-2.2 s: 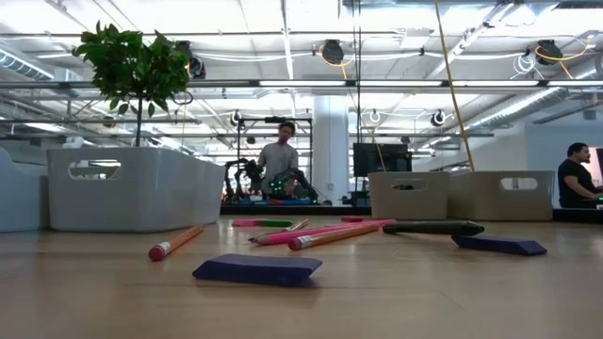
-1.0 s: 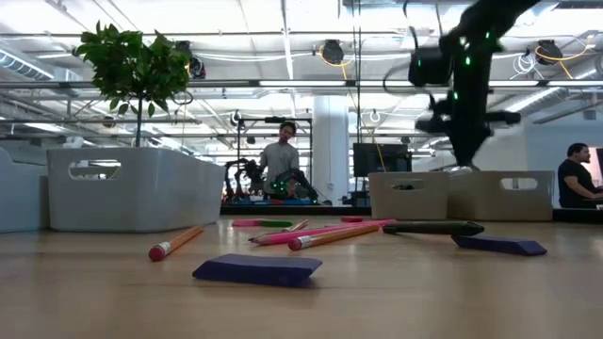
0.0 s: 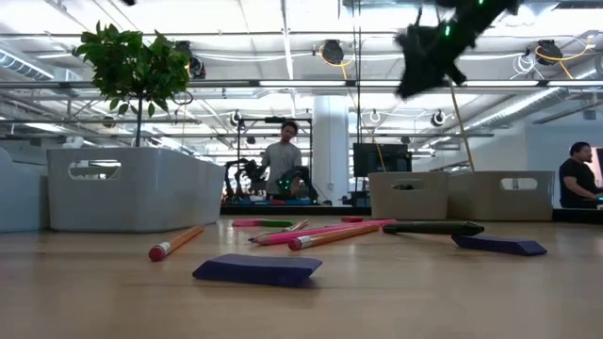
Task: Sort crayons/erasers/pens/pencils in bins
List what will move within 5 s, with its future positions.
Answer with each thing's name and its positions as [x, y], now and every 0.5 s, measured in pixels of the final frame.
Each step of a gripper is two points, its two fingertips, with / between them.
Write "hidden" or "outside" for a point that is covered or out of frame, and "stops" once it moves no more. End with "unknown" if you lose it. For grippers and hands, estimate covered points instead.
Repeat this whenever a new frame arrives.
robot's left gripper: [132, 7]/outside outside outside outside outside outside outside outside outside outside outside
robot's right gripper: [396, 91]/[402, 93] outside outside outside outside outside outside outside outside outside outside

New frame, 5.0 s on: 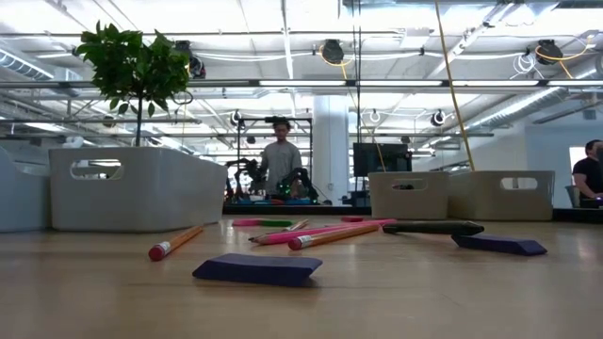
thin dark pen: hidden hidden hidden hidden [456, 84] [496, 146] hidden hidden hidden hidden hidden
robot's left gripper: outside outside outside outside outside outside [253, 10]/outside [249, 73]/[258, 56] [319, 139]/[338, 130] [349, 178]/[372, 172] [344, 214]/[366, 210]
robot's right gripper: outside outside outside outside [449, 88]/[450, 88] [485, 156]/[486, 156] [478, 196]/[481, 195] [451, 142]/[461, 145] [394, 49]/[399, 57] [393, 39]/[397, 48] [397, 27]/[400, 38]

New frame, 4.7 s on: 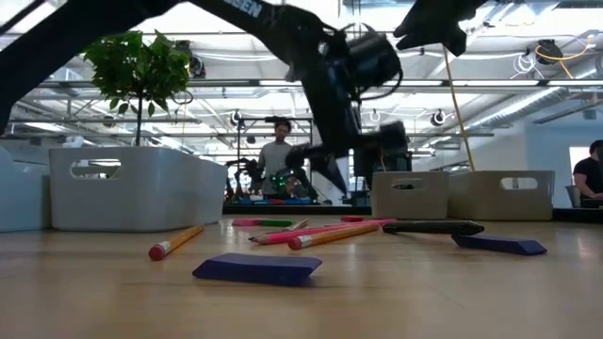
pink eraser: [351, 218] [347, 214] [330, 218] [328, 204] [310, 178] [228, 103] hidden hidden hidden hidden hidden
robot's left gripper: [347, 191]/[369, 187] [334, 221]/[356, 218] [313, 219]/[336, 220] [327, 219]/[334, 220] [312, 177]/[320, 178] [219, 87]/[227, 88] [135, 164]/[144, 165] [142, 204]/[151, 205] [133, 158]/[152, 160] [263, 117]/[276, 109] [256, 185]/[267, 186]
robot's right gripper: [394, 35]/[397, 45] [400, 24]/[403, 35] [403, 25]/[405, 36] [403, 25]/[405, 36] [420, 42]/[423, 51] [435, 55]/[437, 63] [423, 42]/[425, 51] [409, 24]/[411, 35] [408, 24]/[412, 35] [402, 13]/[405, 26] [401, 13]/[405, 26]

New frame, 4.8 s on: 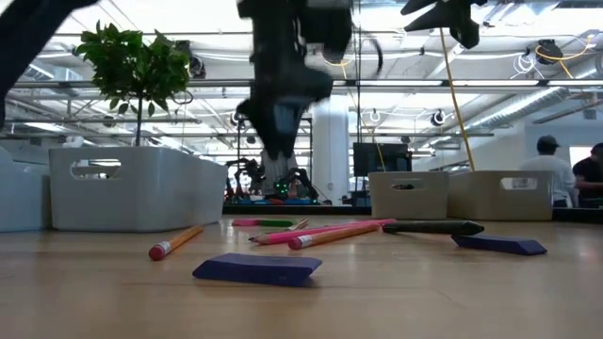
pink eraser: [249, 222] [249, 222] [250, 222] [259, 218] [268, 213] [268, 212] [269, 211] [241, 133] [167, 126] hidden hidden
robot's left gripper: [273, 162]/[285, 160] [243, 211]/[251, 216] [251, 224]/[256, 226] [257, 218]/[260, 220] [261, 210]/[269, 212] [253, 226]/[266, 229] [262, 226]/[267, 226] [252, 125]/[256, 123] [156, 105]/[159, 104] [145, 198]/[151, 198] [155, 204]/[171, 204]
robot's right gripper: [401, 13]/[405, 26] [401, 18]/[405, 30] [404, 23]/[409, 35] [406, 21]/[410, 33] [407, 21]/[411, 34] [408, 18]/[411, 31] [410, 34]/[414, 47] [394, 34]/[397, 45] outside/[380, 11] [373, 3]/[374, 14] [372, 1]/[373, 13]

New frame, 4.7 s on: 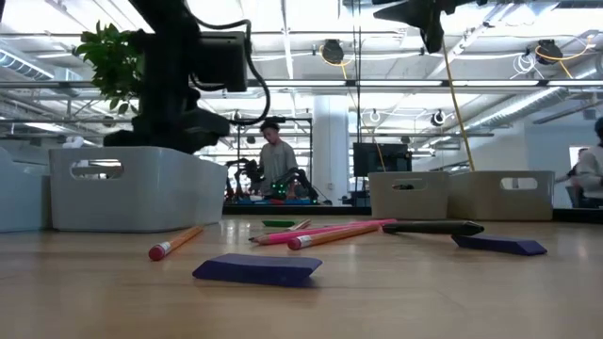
green eraser: [279, 223] [279, 223] [279, 223] [279, 223] [279, 223] [279, 223] [279, 223] [279, 177] [233, 113] hidden hidden
white plastic bin: [139, 189] [143, 189] [148, 189] stops
robot's left gripper: [159, 204]/[166, 203] [153, 192]/[171, 189] [270, 100]/[286, 83] [287, 191]/[296, 185] [287, 202]/[281, 207] [287, 226]/[279, 228] [286, 229]/[283, 230] [286, 191]/[285, 190] [242, 93]/[240, 89] [166, 174]/[166, 173] [168, 212]/[169, 214]
robot's right gripper: [372, 1]/[373, 12] [372, 1]/[373, 13] outside outside outside outside outside outside outside [361, 12]/[360, 23] [408, 113]/[396, 118]

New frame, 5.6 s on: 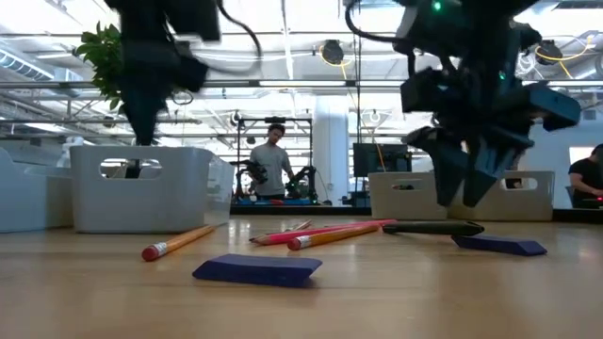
pink eraser: hidden hidden hidden hidden hidden hidden hidden [368, 99] [348, 78] [344, 76] [317, 81]
robot's left gripper: [149, 150]/[151, 144] [178, 74]/[184, 57] [190, 58]/[198, 37] outside outside [251, 57]/[263, 31] [272, 106]/[288, 82] [316, 123]/[341, 76] [340, 93]/[351, 64] [345, 82]/[348, 74] [339, 85]/[340, 82]
robot's right gripper: [467, 204]/[446, 203] [470, 224]/[447, 221] [470, 232]/[445, 230] [470, 235]/[453, 233] [462, 233]/[450, 232] [458, 234]/[448, 232] [456, 227]/[448, 226] [395, 122]/[390, 123] [354, 78]/[353, 79] [352, 76]/[352, 77] [353, 71]/[350, 75]

